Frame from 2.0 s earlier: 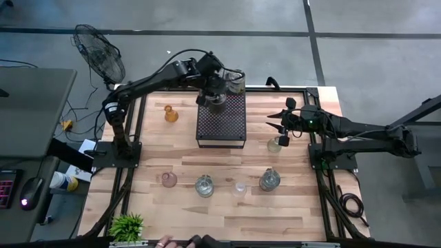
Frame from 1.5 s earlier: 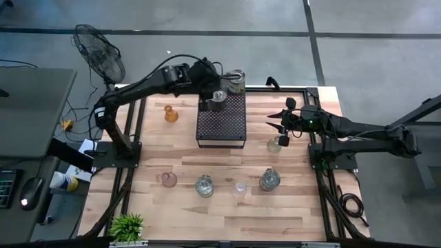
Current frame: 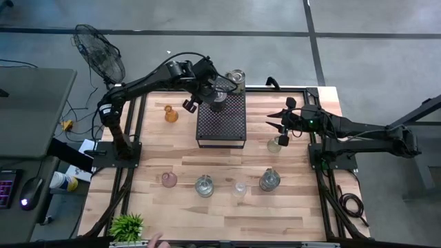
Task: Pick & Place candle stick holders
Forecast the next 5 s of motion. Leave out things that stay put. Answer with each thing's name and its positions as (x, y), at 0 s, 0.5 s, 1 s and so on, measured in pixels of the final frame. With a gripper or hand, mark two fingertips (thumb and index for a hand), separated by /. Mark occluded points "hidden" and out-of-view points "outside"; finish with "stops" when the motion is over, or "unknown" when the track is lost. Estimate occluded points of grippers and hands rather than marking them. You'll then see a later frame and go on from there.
human hand: (167, 242)/(161, 234) (171, 242)/(165, 233) (171, 244)/(164, 240) outside outside outside outside outside outside (176, 247)/(181, 242) outside
robot's left gripper: (210, 93)/(207, 98) (212, 93)/(209, 97) (211, 95)/(211, 95) (211, 91)/(211, 91) (215, 83)/(216, 83) (218, 84)/(218, 84) (215, 82)/(215, 82) (211, 80)/(213, 84) (213, 80)/(214, 86) (213, 83)/(214, 88) (211, 85)/(212, 90)

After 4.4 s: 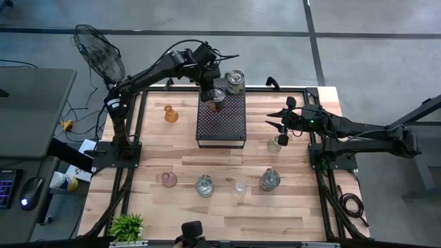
tin can with orange label: (216, 100) (216, 100) (216, 101) (216, 95) (216, 89) (216, 83) stops
robot's left gripper: (212, 82)/(214, 88) (212, 84)/(213, 89) (212, 88)/(212, 89) (211, 84)/(211, 84) (207, 75)/(207, 75) (210, 72)/(210, 72) stops

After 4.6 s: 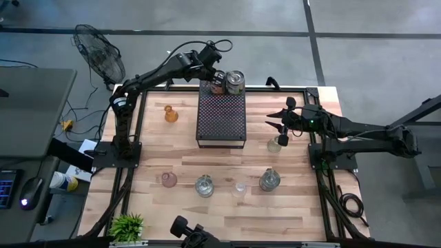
robot's left gripper: (211, 72)/(211, 72) (210, 72)/(210, 72) (209, 70)/(213, 73) (206, 66)/(211, 70) (197, 80)/(202, 85) (191, 112)/(194, 117) (184, 125)/(186, 131) (184, 124)/(185, 130) (185, 127)/(186, 133) (179, 126)/(180, 133) (177, 127)/(178, 133)
robot's right gripper: (265, 121)/(266, 116) (265, 122)/(266, 117) (265, 122)/(266, 117) (265, 121)/(266, 116) (267, 118)/(269, 113) (271, 118)/(272, 113) (276, 117)/(277, 112) (275, 120)/(276, 115) (274, 122)/(275, 117) stops

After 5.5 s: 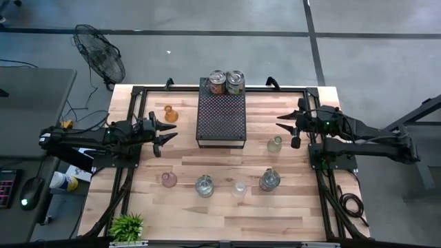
robot's right gripper: (275, 123)/(276, 118) (276, 124)/(277, 119) (276, 124)/(277, 119) (276, 124)/(277, 119) (276, 124)/(277, 119) (276, 124)/(277, 119) (279, 125)/(280, 120) (274, 138)/(275, 134) (275, 171)/(275, 166) (277, 169)/(277, 164) (276, 179)/(277, 174)

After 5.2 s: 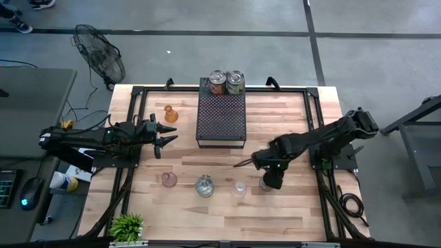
robot's right gripper: (276, 175)/(277, 171) (256, 163)/(257, 161) (255, 160)/(256, 158) (268, 164)/(269, 161) (278, 165)/(279, 161) (279, 173)/(280, 162) (282, 186)/(284, 178) (271, 179)/(268, 171) (272, 173)/(268, 166) (268, 174)/(265, 167) (272, 169)/(272, 163)

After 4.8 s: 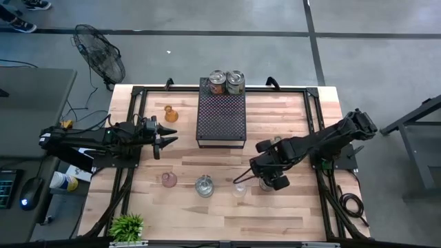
silver tin can: (269, 180) (269, 180) (269, 180) (270, 180) (271, 181) (269, 181) (266, 181) (264, 178) (257, 157) (252, 121) (240, 107)
robot's right gripper: (267, 173)/(264, 166) (274, 178)/(276, 171) (276, 172)/(277, 167) (275, 174)/(276, 167) (277, 176)/(278, 171) (275, 173)/(275, 172) (272, 173)/(272, 173) (267, 172)/(267, 172) (261, 150)/(261, 150) (252, 112)/(252, 112) (239, 97)/(239, 97)

